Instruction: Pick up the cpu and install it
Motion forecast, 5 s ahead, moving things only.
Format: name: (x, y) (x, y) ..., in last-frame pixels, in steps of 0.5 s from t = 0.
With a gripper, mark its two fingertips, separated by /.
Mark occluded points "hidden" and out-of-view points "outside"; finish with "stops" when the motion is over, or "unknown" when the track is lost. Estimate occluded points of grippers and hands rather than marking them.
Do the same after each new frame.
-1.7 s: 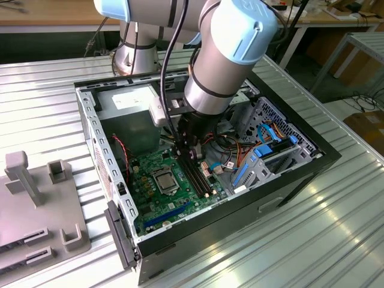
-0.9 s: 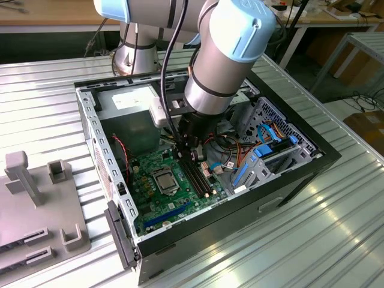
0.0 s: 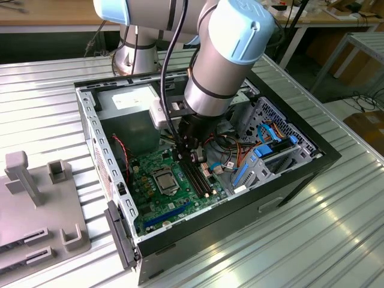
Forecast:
gripper: (178, 159)/(178, 159) (178, 159)/(178, 160) (178, 160)/(178, 160) (178, 161)/(178, 161) (179, 163)/(179, 163) (179, 164)/(179, 164) (180, 166)/(180, 166) (181, 168)/(181, 168) (182, 170)/(182, 170) stops

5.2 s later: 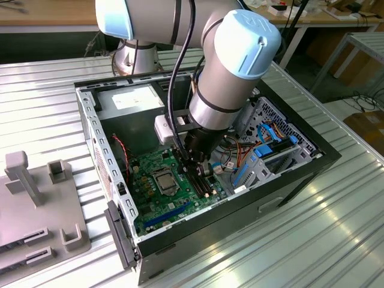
gripper: (182, 171)/(182, 172) (182, 172)/(182, 172) (181, 174)/(181, 174) (181, 174)/(181, 174) (181, 175)/(181, 175) (181, 175)/(182, 176) (182, 177)/(182, 177) (182, 178)/(183, 178) stops

